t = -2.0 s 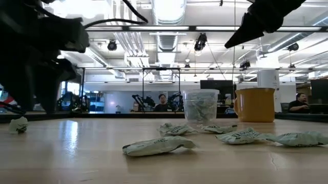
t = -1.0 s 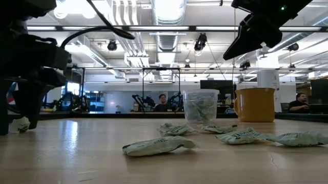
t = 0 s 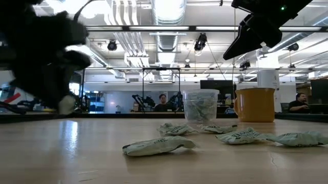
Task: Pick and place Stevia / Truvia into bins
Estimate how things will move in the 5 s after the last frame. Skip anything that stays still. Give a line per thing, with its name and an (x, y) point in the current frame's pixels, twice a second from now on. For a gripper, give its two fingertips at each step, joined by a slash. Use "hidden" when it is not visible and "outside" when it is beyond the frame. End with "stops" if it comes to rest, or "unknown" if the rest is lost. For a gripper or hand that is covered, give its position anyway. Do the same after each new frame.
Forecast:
crumpled Truvia packet: (67, 105) (109, 94) (152, 83) (195, 72) (196, 79) (196, 86) stops
pale green Truvia packet: (219, 129) (219, 129) (219, 129) (219, 129) (219, 129) (219, 129) (219, 129) (219, 129) (218, 127) (219, 118) (209, 83)
robot's left gripper: (69, 110)/(66, 111) (162, 42)/(163, 43) (179, 64)/(179, 64) (194, 73)/(194, 74) (190, 76)/(194, 79) (177, 69)/(179, 71) (152, 85)/(144, 86) (146, 87)/(137, 86) (144, 88)/(136, 88) stops
robot's right gripper: (224, 58)/(225, 57) (225, 58)/(225, 57) (226, 59)/(225, 58) (226, 60)/(226, 59) (226, 60)/(226, 59) (231, 65)/(230, 65) (241, 94)/(233, 95) (226, 124)/(213, 123) (224, 132)/(213, 129) (221, 126)/(218, 125) (212, 85)/(211, 85)

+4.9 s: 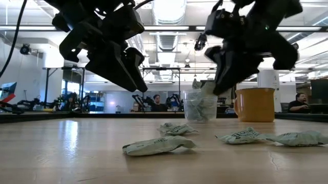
crumpled Truvia packet: (196, 86) (196, 86) (198, 93) stops
pale green Truvia packet: (212, 89) (198, 61) (198, 85) (200, 88) stops
pale green Truvia packet: (168, 127) (168, 127) (168, 127) (168, 127) (168, 127) (168, 127) (169, 126) (174, 124) (181, 126) (180, 126) (177, 125)
robot's left gripper: (144, 89)/(135, 89) (148, 86)/(139, 86) (149, 85)/(141, 85) (149, 85)/(141, 85) (149, 87)/(141, 87) (161, 105)/(152, 110) (172, 115)/(163, 121) (173, 127)/(165, 132) (179, 112)/(173, 116) (189, 116)/(184, 120) (174, 126)/(168, 130)
robot's right gripper: (214, 94)/(213, 94) (197, 64)/(197, 64) (196, 88)/(196, 87) (197, 90)/(197, 88) (208, 79)/(208, 76) (225, 41)/(222, 42) (234, 29)/(229, 31) stops

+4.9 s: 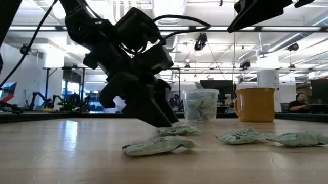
pale green Truvia packet: (201, 89) (201, 89) (201, 89) (201, 89) (201, 89) (202, 92) (200, 96) (203, 98) stops
pale green Truvia packet: (177, 126) (176, 119) (186, 101) (199, 78) (196, 73) (197, 82) (193, 95) (200, 94) stops
robot's left gripper: (174, 126)/(168, 131) (173, 122)/(169, 124) (185, 102)/(185, 103) (204, 68)/(204, 69) (194, 73)/(195, 73) (197, 80)/(197, 80) (192, 92)/(193, 93) (198, 85)/(199, 86) (197, 78)/(201, 78) (179, 83)/(174, 80) (149, 85)/(131, 82)
robot's right gripper: (233, 30)/(229, 31) (233, 30)/(230, 32) (232, 31)/(230, 32) (233, 31)/(230, 32) (234, 33)/(231, 34) (234, 33)/(231, 34) (234, 33)/(231, 34) (234, 33)/(232, 34) (234, 34)/(232, 35) (263, 58)/(257, 60) (302, 98)/(291, 101)

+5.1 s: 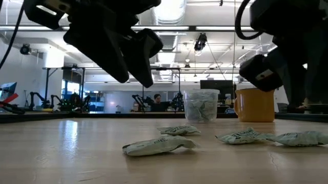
pale green Truvia packet: (299, 139) (299, 139) (300, 138) (301, 137) (289, 110) (223, 62) (204, 62) (198, 77) (196, 80) (195, 83) (195, 86)
robot's left gripper: (147, 85)/(128, 81) (128, 101)/(115, 104) (127, 95)/(115, 97) (126, 97)/(114, 98) (125, 98)/(113, 100) (124, 102)/(112, 105) (127, 101)/(114, 104) (127, 101)/(115, 104) (128, 100)/(116, 103) (129, 100)/(118, 103) (130, 99)/(118, 102)
robot's right gripper: (309, 100)/(296, 104) (316, 123)/(293, 125) (319, 144)/(284, 142) (312, 141)/(298, 140) (298, 115)/(298, 115) (222, 62)/(222, 62) (206, 63)/(206, 63) (199, 80)/(199, 80) (197, 84)/(197, 84) (195, 86)/(195, 85) (195, 87)/(195, 86)

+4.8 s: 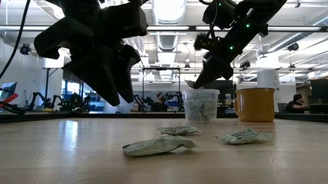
pale green Truvia packet: (194, 85) (195, 88) (196, 91) (197, 94) (198, 96) stops
pale green Truvia packet: (179, 130) (179, 130) (179, 130) (179, 130) (179, 130) (179, 130) (179, 130) (179, 130) (179, 130) (187, 128) (189, 121)
robot's left gripper: (130, 99)/(118, 102) (132, 98)/(121, 101) (140, 94)/(129, 97) (140, 94)/(129, 97) (140, 94)/(129, 97) (143, 92)/(133, 95) (165, 99)/(158, 99) (173, 113)/(171, 114) (174, 122)/(170, 125) (174, 134)/(170, 138) (173, 131)/(172, 132)
robot's right gripper: (195, 87)/(195, 87) (196, 83)/(197, 81) (195, 82)/(196, 80) (196, 91)/(196, 90) (200, 88)/(200, 86) (200, 83)/(201, 81) (216, 67)/(216, 67) (248, 12)/(243, 17) (267, 0)/(257, 7) stops

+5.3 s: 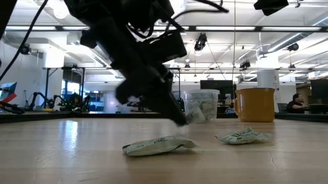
pale green Truvia packet: (190, 117) (198, 89) (201, 75) (197, 87) (197, 88) (197, 88) (197, 88) (199, 90) (198, 89) (198, 89) (201, 92)
robot's left gripper: (180, 122)/(180, 122) (192, 90)/(192, 90) (196, 76)/(196, 76) (190, 88)/(190, 88) (188, 91)/(188, 91) (191, 87)/(191, 90) (196, 75)/(199, 79) (194, 86)/(195, 89) (198, 75)/(200, 78) (191, 80)/(192, 84) (196, 85)/(197, 89)

